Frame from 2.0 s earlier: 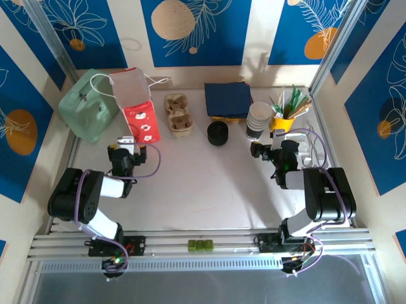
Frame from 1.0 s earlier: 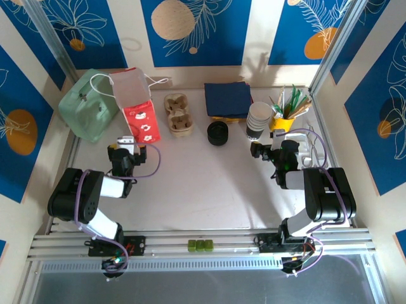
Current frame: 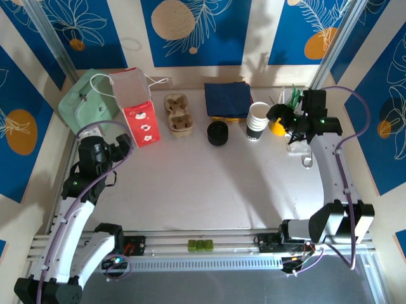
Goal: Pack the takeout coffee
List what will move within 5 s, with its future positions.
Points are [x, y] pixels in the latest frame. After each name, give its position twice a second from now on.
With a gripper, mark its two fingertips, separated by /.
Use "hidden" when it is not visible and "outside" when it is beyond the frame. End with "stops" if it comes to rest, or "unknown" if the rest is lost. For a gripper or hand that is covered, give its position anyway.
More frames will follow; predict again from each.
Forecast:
green paper cup: [258, 118] [258, 118] [258, 118] [258, 118] [258, 118] [258, 118] [257, 116] [255, 106] [252, 94] [227, 140] [211, 167]
robot's left gripper: [101, 148]/[123, 137] [119, 160]/[140, 153] [122, 159]/[143, 152] stops
robot's right gripper: [272, 116]/[290, 128] [265, 116]/[278, 124] [267, 113]/[277, 119] [268, 114]/[274, 118] [269, 114]/[273, 116] [269, 114]/[272, 116] [269, 113]/[270, 114] [270, 100]/[271, 100] [268, 93]/[269, 94] [240, 137]/[241, 137] [223, 163]/[223, 163]

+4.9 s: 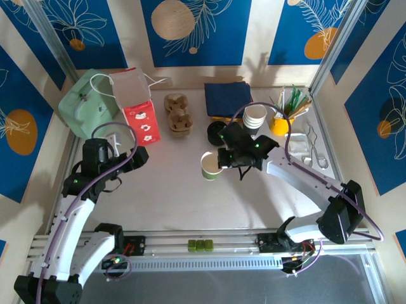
green paper cup: [212, 165] [207, 174] [204, 179] stops
robot's right gripper: [225, 159]/[225, 159] [219, 168]/[219, 168] [216, 172]/[216, 172] [214, 173]/[219, 172] [213, 159]/[225, 158] [222, 136]/[236, 138] [220, 128]/[232, 129] [223, 130]/[234, 130] [225, 127]/[234, 128] [224, 131]/[231, 131] [225, 131]/[230, 131]

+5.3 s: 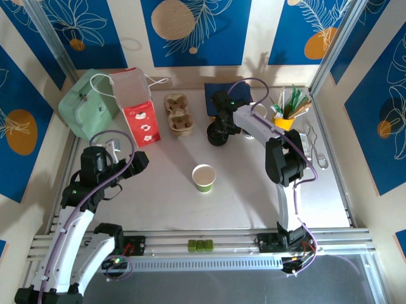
black cup lid: [217, 131] [217, 131] [213, 129] [209, 127] [203, 127] [191, 135] [180, 144] [175, 148] [174, 150] [172, 152] [170, 157]
robot's left gripper: [128, 165]/[146, 157] [127, 165]/[145, 157] [127, 165]/[145, 157] [128, 165]/[146, 157] [137, 153]/[151, 146] [162, 153]/[171, 148] [168, 154]/[175, 151] [168, 152]/[172, 150] [168, 151]/[171, 150] [165, 154]/[167, 153] [162, 160]/[164, 158]
robot's right gripper: [225, 130]/[230, 131] [225, 131]/[229, 132] [225, 131]/[228, 132] [226, 125]/[228, 125] [211, 130]/[213, 130] [189, 144]/[191, 144] [186, 147]/[187, 147] [185, 148]/[187, 148] [184, 149]/[188, 149] [189, 149]/[199, 144] [200, 154]/[205, 142]

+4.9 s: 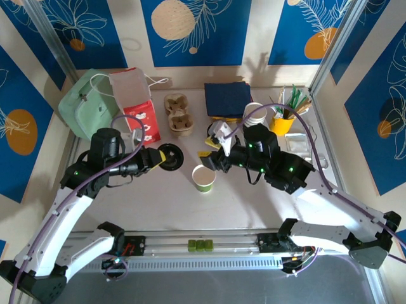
black cup lid: [170, 157] [171, 159] [172, 158] [172, 157] [172, 156] [171, 156] [171, 162] [181, 160] [192, 158] [203, 162] [212, 171]
robot's left gripper: [162, 159]/[164, 157] [163, 161]/[165, 159] [165, 161]/[167, 159] [165, 161]/[166, 158] [164, 160]/[166, 157] [164, 161]/[166, 158] [161, 163]/[166, 153] [135, 158]/[147, 149] [131, 161]/[144, 154] [134, 167]/[147, 160] [137, 170]/[149, 162]
robot's right gripper: [199, 153]/[207, 141] [195, 167]/[196, 155] [183, 170]/[183, 160] [183, 169]/[184, 158] [184, 168]/[184, 161] [182, 166]/[182, 162] [182, 167]/[182, 166] [189, 175]/[189, 174] [201, 162]/[201, 162] [214, 159]/[215, 159] [223, 168]/[223, 168]

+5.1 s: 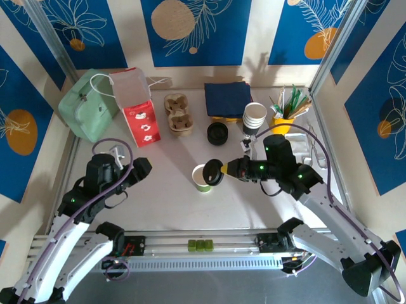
black cup lid: [214, 172] [212, 173] [209, 174] [209, 175] stops
robot's left gripper: [137, 171]/[150, 163] [137, 171]/[150, 163] [138, 171]/[150, 163] [138, 171]/[150, 163] [138, 172]/[150, 163] [138, 172]/[151, 164] [139, 173]/[151, 164] [139, 175]/[152, 167] [140, 176]/[152, 168] [156, 172]/[168, 165] [175, 170]/[191, 167]
robot's right gripper: [224, 169]/[224, 169] [221, 172]/[221, 172] [219, 170]/[219, 170] [218, 171]/[219, 171] [217, 171]/[219, 172] [218, 173]/[220, 174] [218, 175]/[221, 177] [217, 176]/[220, 178] [217, 176]/[222, 180] [219, 171]/[227, 174] [219, 169]/[227, 171]

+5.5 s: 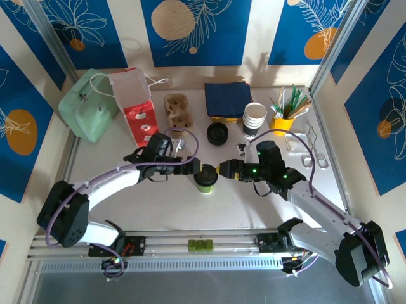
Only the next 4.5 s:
robot's left gripper: [184, 168]/[200, 167] [187, 169]/[202, 169] [187, 170]/[201, 170] [187, 170]/[200, 170] [187, 171]/[200, 171] [187, 171]/[200, 171] [188, 173]/[200, 172] [188, 173]/[200, 172] [187, 171]/[200, 169] [186, 177]/[199, 175]

